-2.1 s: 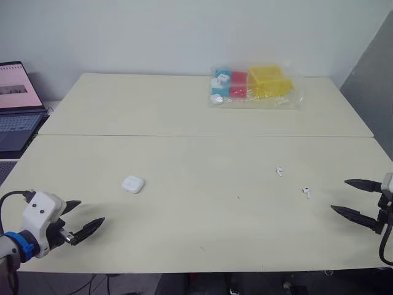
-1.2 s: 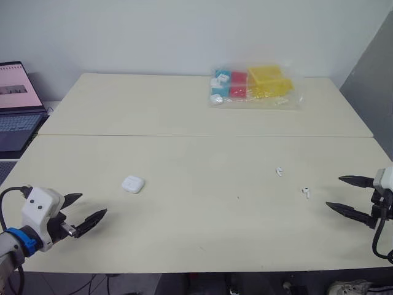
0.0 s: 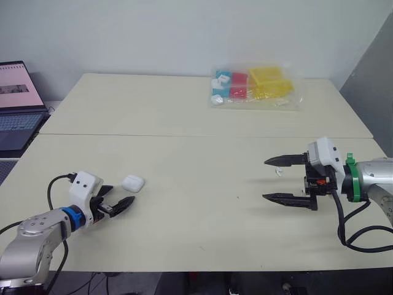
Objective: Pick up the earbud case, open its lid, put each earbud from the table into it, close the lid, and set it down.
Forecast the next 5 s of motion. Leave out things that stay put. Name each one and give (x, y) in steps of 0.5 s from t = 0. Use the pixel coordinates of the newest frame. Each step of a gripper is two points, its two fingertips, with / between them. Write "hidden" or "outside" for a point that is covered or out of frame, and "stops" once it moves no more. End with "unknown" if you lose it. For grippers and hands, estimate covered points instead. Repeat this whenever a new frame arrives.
white earbud case: (133, 184) (134, 183) (134, 183) (134, 183) (147, 182) (182, 178) (217, 174) (225, 173) (226, 174) (228, 174) (250, 169)
left gripper: (113, 187)/(135, 197) (120, 180)/(141, 191) (124, 177)/(145, 186) (125, 177)/(146, 184) (141, 175)/(159, 184) (180, 169)/(191, 184) (218, 163)/(223, 185) (227, 159)/(231, 186) (228, 156)/(233, 187) (229, 154)/(235, 188) (206, 170)/(214, 196)
right gripper: (264, 163)/(262, 195) (255, 166)/(254, 200) (250, 163)/(251, 198) (246, 158)/(249, 193) (244, 162)/(244, 193) (243, 166)/(238, 190) (242, 170)/(232, 187) (237, 172)/(228, 186) (232, 174)/(226, 184) (227, 175)/(223, 183) (250, 166)/(246, 177)

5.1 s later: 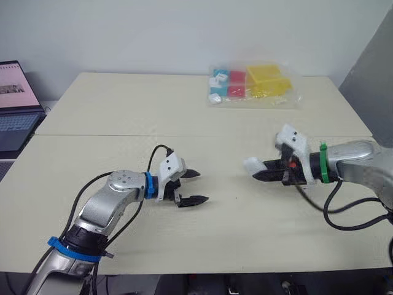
white earbud case: (255, 167) (249, 180) (243, 181) (242, 181) (242, 182) (241, 183) (237, 183) (236, 174) (238, 170) (238, 171) (233, 170)
left gripper: (201, 175)/(209, 199) (225, 163)/(235, 190) (235, 165)/(244, 193) (235, 169)/(242, 191) (235, 173)/(241, 189) (235, 177)/(239, 188) (231, 178)/(236, 188) (231, 170)/(236, 179) (232, 167)/(238, 177) (232, 170)/(238, 180) (228, 170)/(233, 180)
right gripper: (256, 164)/(252, 176) (251, 174)/(249, 186) (245, 175)/(244, 187) (244, 175)/(243, 188) (244, 175)/(243, 188) (244, 175)/(245, 192) (252, 170)/(256, 194) (251, 158)/(254, 184) (239, 149)/(239, 176) (239, 144)/(238, 170) (280, 150)/(272, 170)

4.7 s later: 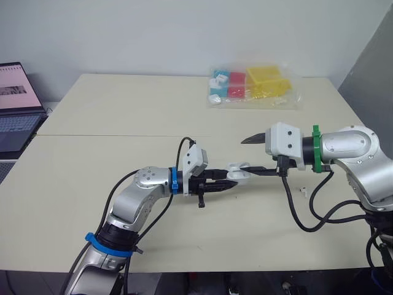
white earbud case: (238, 173) (229, 168) (233, 171) (232, 172) (229, 175) (227, 177) (225, 180) (226, 181) (229, 183) (230, 179) (231, 169)
white earbud: (304, 192) (304, 192) hidden (304, 192) (304, 203) (308, 210) (315, 210) hidden (317, 213) (308, 201) (285, 172)
left gripper: (233, 173)/(238, 183) (224, 169)/(230, 178) (227, 171)/(233, 181) (227, 173)/(232, 183) (224, 175)/(229, 184) (221, 178)/(226, 187) (220, 180)/(225, 190) (221, 182)/(226, 192) (223, 183)/(229, 193) (225, 180)/(230, 189) (226, 170)/(232, 179)
right gripper: (241, 143)/(239, 168) (307, 155)/(293, 171) (309, 172)/(294, 184) (309, 182)/(292, 191) (304, 197)/(296, 205) (305, 206)/(304, 214) (309, 201)/(311, 214) (310, 199)/(311, 218) (316, 204)/(315, 222) (306, 191)/(304, 208) (283, 164)/(280, 177)

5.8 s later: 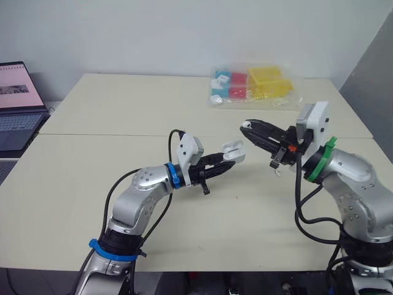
white earbud case: (233, 152) (233, 153) (232, 154) (232, 157) (232, 160) (232, 163) (232, 164) (232, 165) (230, 168) (228, 175) (227, 178)
white earbud: (247, 125) (243, 136) (239, 146) (238, 154) (238, 159) (238, 164) (237, 165) (237, 166) (236, 169) (234, 176) (233, 179)
white earbud: (279, 171) hidden hidden hidden hidden hidden (279, 171) (278, 171) (281, 184) (298, 204) (308, 213)
left gripper: (229, 155)/(235, 162) (229, 156)/(235, 163) (228, 157)/(234, 164) (228, 159)/(234, 167) (227, 162)/(233, 170) (227, 165)/(233, 174) (226, 166)/(232, 175) (226, 166)/(232, 176) (224, 170)/(231, 179) (222, 177)/(229, 186) (221, 180)/(227, 189)
right gripper: (246, 120)/(240, 128) (244, 131)/(238, 138) (241, 141)/(235, 149) (250, 149)/(243, 156) (267, 153)/(257, 160) (283, 158)/(271, 164) (284, 162)/(270, 169) (280, 166)/(271, 170) (280, 180)/(277, 185) (294, 201)/(295, 208) (301, 204)/(306, 217)

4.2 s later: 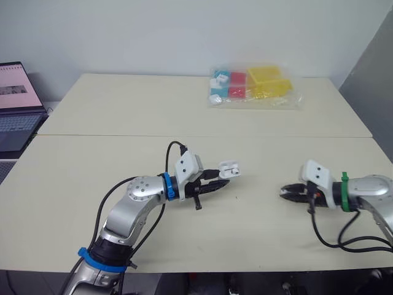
white earbud case: (229, 170) (227, 178) (226, 177) (229, 178) (233, 179) (235, 179) (235, 174) (235, 165) (235, 155) stops
white earbud: (235, 171) (233, 179) (232, 179) (235, 179) (239, 180) (241, 180) (241, 179) hidden hidden hidden hidden
white earbud: (284, 192) (308, 212) (309, 213) (309, 214) (309, 214) (309, 214) (296, 201) (264, 172) (232, 143) (230, 149) (229, 154)
left gripper: (223, 172)/(230, 181) (222, 180)/(228, 189) (221, 179)/(227, 188) (224, 180)/(230, 189) (228, 180)/(234, 190) (230, 181)/(236, 190) (230, 177)/(236, 185) (231, 166)/(237, 174) (232, 156)/(238, 163) (230, 157)/(237, 165) (230, 158)/(237, 166)
right gripper: (281, 188)/(280, 195) (303, 209)/(305, 217) (300, 200)/(306, 217) (308, 201)/(309, 223) (309, 204)/(308, 224) (305, 205)/(304, 220) (293, 197)/(292, 204) (262, 167)/(259, 175) (231, 138)/(226, 145) (230, 144)/(224, 151) (230, 148)/(224, 155)

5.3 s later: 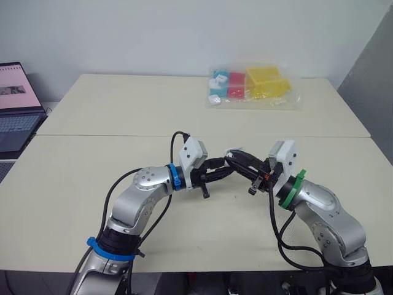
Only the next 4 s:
white earbud case: (235, 158) (233, 156) (232, 154) (234, 157) (240, 165) (238, 168) (231, 176) (222, 184) (213, 189)
white earbud: hidden hidden (237, 154) (239, 157) (245, 163) hidden hidden hidden hidden
white earbud: (230, 155) (229, 156) (228, 156) (230, 159) (235, 165) hidden hidden hidden hidden
left gripper: (230, 160)/(237, 168) (228, 158)/(235, 166) (227, 155)/(233, 164) (228, 159)/(235, 167) (234, 164)/(240, 174) (233, 164)/(239, 175) (227, 173)/(232, 181) (211, 184)/(219, 191) (191, 192)/(203, 199)
right gripper: (230, 150)/(225, 157) (235, 149)/(226, 159) (240, 147)/(227, 161) (256, 121)/(246, 136) (242, 143)/(241, 146) (240, 163)/(239, 166) (250, 175)/(249, 178) (257, 180)/(256, 183) (258, 182)/(257, 185)

